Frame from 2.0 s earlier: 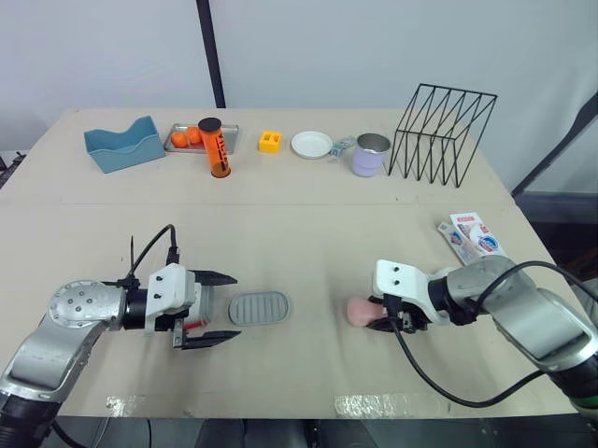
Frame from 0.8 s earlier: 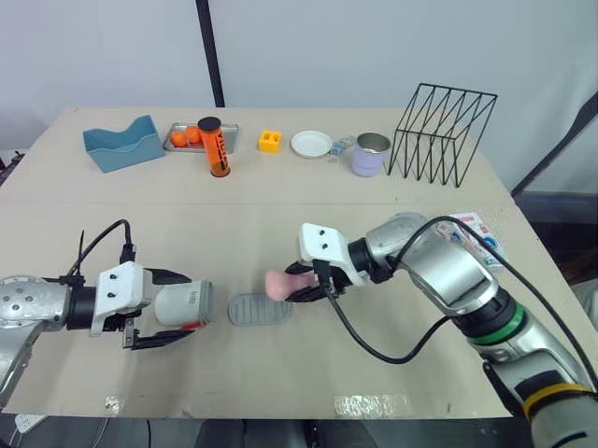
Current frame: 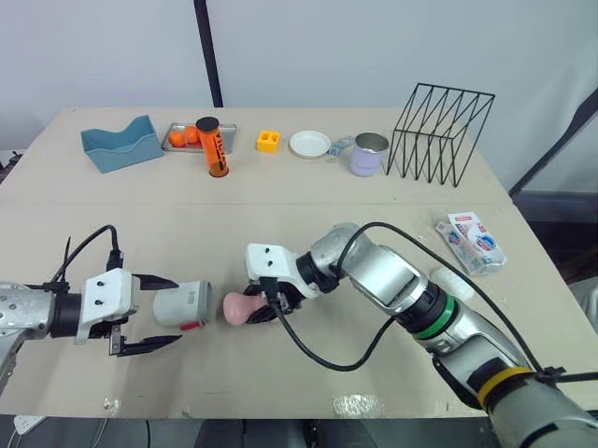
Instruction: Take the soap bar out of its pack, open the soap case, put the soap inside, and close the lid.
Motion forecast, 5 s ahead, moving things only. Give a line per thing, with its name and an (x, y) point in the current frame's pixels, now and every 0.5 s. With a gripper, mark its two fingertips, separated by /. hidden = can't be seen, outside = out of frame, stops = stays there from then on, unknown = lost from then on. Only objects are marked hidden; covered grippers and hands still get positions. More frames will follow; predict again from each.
left gripper: (179, 286)/(183, 336) (179, 286)/(183, 336) (178, 278)/(184, 327) (177, 270)/(185, 318) (173, 273)/(181, 319) (169, 277)/(176, 321) (174, 283)/(179, 326) (181, 287)/(184, 329) (183, 288)/(185, 328) (184, 284)/(185, 326) (174, 293)/(175, 335)
right gripper: (242, 294)/(244, 323) (241, 291)/(243, 319) (246, 284)/(249, 320) (251, 276)/(255, 320) (263, 268)/(267, 317) (277, 260)/(280, 313) (281, 264)/(284, 316) (286, 273)/(287, 324) (285, 273)/(286, 323) (284, 267)/(285, 313) (253, 275)/(256, 321)

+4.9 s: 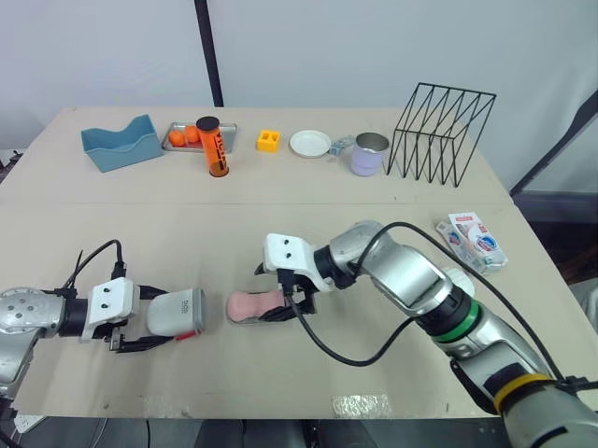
pink soap bar: (256, 305) (256, 306) (255, 307) (255, 308) (254, 309) (253, 307) (256, 305) (265, 300) (270, 295) (273, 291) (268, 290)
grey ribbed soap tray: (256, 309) (255, 310) (256, 313) (255, 312) (254, 311) (253, 310) (256, 307) (265, 303) (270, 298) (273, 294) (268, 293)
grey soap case with red tab: (176, 313) (179, 305) (179, 301) (179, 302) (178, 302) (178, 301) (179, 299) (187, 297) (205, 294) (221, 292) (226, 292)
left gripper: (173, 295)/(175, 337) (176, 287)/(178, 328) (178, 283)/(178, 325) (176, 283)/(177, 325) (176, 283)/(176, 325) (175, 282)/(175, 324) (176, 279)/(176, 323) (185, 277)/(185, 320) (204, 275)/(204, 316) (221, 274)/(221, 313) (225, 275)/(225, 314)
right gripper: (254, 273)/(257, 319) (250, 282)/(253, 325) (249, 291)/(251, 325) (250, 291)/(251, 332) (251, 292)/(252, 333) (252, 295)/(253, 326) (255, 293)/(257, 323) (264, 288)/(266, 317) (269, 283)/(271, 311) (273, 278)/(275, 307) (267, 277)/(269, 306)

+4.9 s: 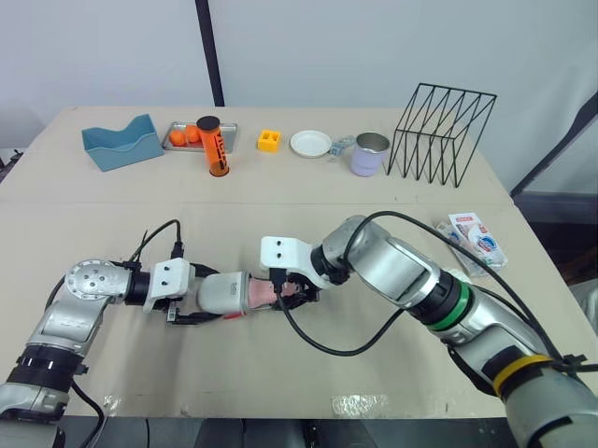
pink soap bar: (269, 291) (263, 287) (266, 283) (261, 283) (249, 285) (244, 282) (247, 280) (250, 280) (250, 280) (253, 281) (257, 283)
grey ribbed soap tray: (269, 294) (263, 290) (266, 286) (261, 286) (249, 287) (245, 284) (248, 282) (251, 282) (251, 282) (254, 283) (258, 284)
grey soap case with red tab: (224, 293) (231, 289) (241, 284) (245, 283) (243, 286) (238, 283) (240, 280) (243, 281) (244, 281) (247, 282) (250, 283)
left gripper: (224, 275)/(224, 315) (230, 272)/(230, 311) (240, 266)/(241, 305) (243, 267)/(245, 305) (240, 269)/(243, 308) (234, 265)/(236, 305) (237, 262)/(239, 303) (240, 261)/(242, 303) (241, 261)/(243, 303) (244, 263)/(246, 304) (248, 265)/(250, 304)
right gripper: (268, 278)/(270, 307) (263, 274)/(265, 303) (266, 267)/(268, 301) (279, 256)/(280, 297) (303, 253)/(302, 295) (318, 268)/(319, 314) (321, 272)/(321, 319) (323, 268)/(320, 315) (328, 266)/(323, 311) (329, 265)/(323, 308) (328, 264)/(321, 305)

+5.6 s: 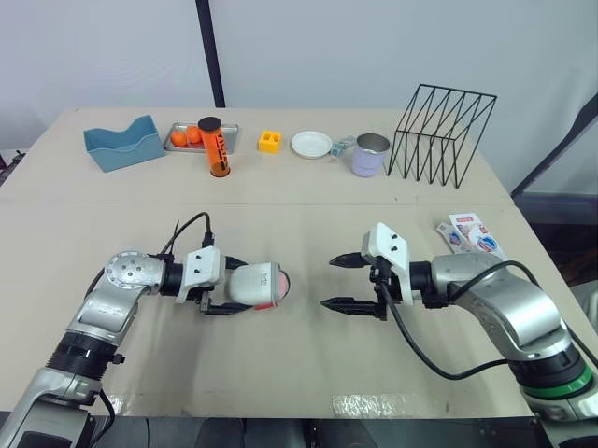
pink soap bar: (261, 285) (265, 277) (268, 269) (265, 268) (267, 271) (266, 272) (266, 272) (266, 271) (261, 276) (259, 277) (274, 272)
grey ribbed soap tray: (262, 286) (265, 278) (269, 271) (266, 269) (268, 272) (267, 273) (267, 273) (267, 272) (262, 276) (260, 277) (275, 272)
grey soap case with red tab: (254, 285) (258, 277) (262, 270) (259, 269) (261, 272) (261, 273) (261, 273) (261, 272) (255, 278) (252, 279) (268, 274)
left gripper: (253, 267)/(254, 305) (256, 259)/(258, 299) (258, 251)/(261, 292) (256, 249)/(259, 291) (258, 251)/(261, 294) (258, 253)/(261, 296) (258, 253)/(261, 296) (258, 251)/(261, 294) (260, 255)/(262, 301) (256, 258)/(259, 304) (236, 260)/(237, 306)
right gripper: (328, 263)/(320, 302) (316, 265)/(306, 298) (304, 267)/(292, 293) (290, 266)/(278, 273) (277, 274)/(264, 280) (274, 275)/(263, 278) (275, 275)/(264, 278) (276, 274)/(265, 277) (270, 281)/(260, 284) (268, 282)/(258, 285) (282, 276)/(273, 279)

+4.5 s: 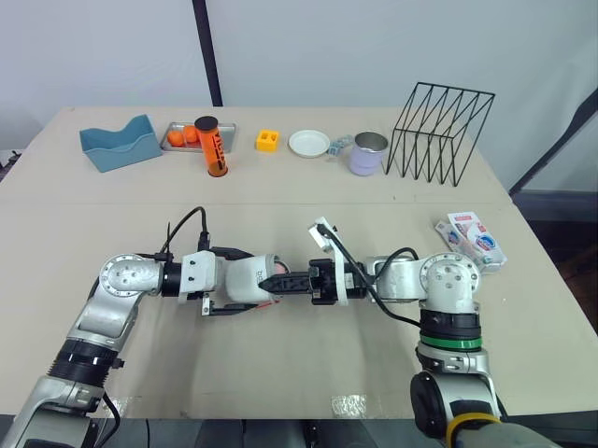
pink soap bar: (259, 277) (274, 272) (331, 270) (350, 281) (349, 263) (346, 266) (341, 264) (337, 263) (335, 264) stops
grey ribbed soap tray: (260, 277) (275, 272) (331, 267) (350, 277) (349, 259) (345, 262) (340, 261) (336, 260) (334, 260) stops
grey soap case with red tab: (252, 279) (268, 274) (325, 273) (345, 285) (346, 266) (342, 269) (338, 267) (335, 266) (333, 267) stops
left gripper: (256, 258)/(259, 304) (236, 260)/(237, 306) (219, 259)/(221, 302) (227, 246)/(232, 289) (251, 234)/(259, 277) (292, 231)/(304, 274) (312, 236)/(323, 279) (328, 240)/(338, 281) (331, 243)/(340, 277) stops
right gripper: (268, 282)/(258, 285) (282, 276)/(273, 279) (336, 267)/(330, 284) (356, 275)/(357, 296) (359, 255)/(361, 274) (354, 258)/(356, 277) (350, 256)/(352, 276) (346, 255)/(348, 275) (343, 256)/(345, 275) stops

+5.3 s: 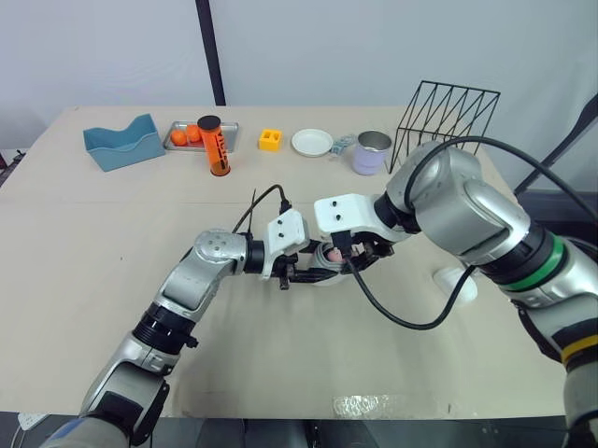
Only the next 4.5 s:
pink soap bar: (331, 261) (330, 259) (326, 259) (312, 251) (281, 239) (275, 243) (273, 257) (272, 257) (273, 260) (274, 262)
grey ribbed soap tray: (330, 258) (329, 256) (325, 255) (311, 247) (279, 235) (273, 240) (272, 253) (270, 254) (271, 256) (272, 259)
grey soap case with red tab: (329, 264) (328, 261) (324, 260) (310, 253) (280, 241) (274, 246) (272, 259) stops
left gripper: (330, 245)/(338, 273) (328, 245)/(335, 272) (322, 243)/(331, 271) (306, 235)/(314, 262) (272, 224)/(285, 251) (264, 230)/(279, 256) (264, 243)/(278, 270) (263, 243)/(276, 270) (263, 246)/(276, 273) (263, 248)/(277, 275)
right gripper: (338, 253)/(340, 273) (335, 247)/(337, 280) (336, 237)/(339, 274) (348, 233)/(349, 273) (368, 234)/(368, 274) (404, 240)/(400, 282) (437, 247)/(431, 288) (446, 253)/(438, 292) (449, 258)/(439, 293) (452, 266)/(440, 294)

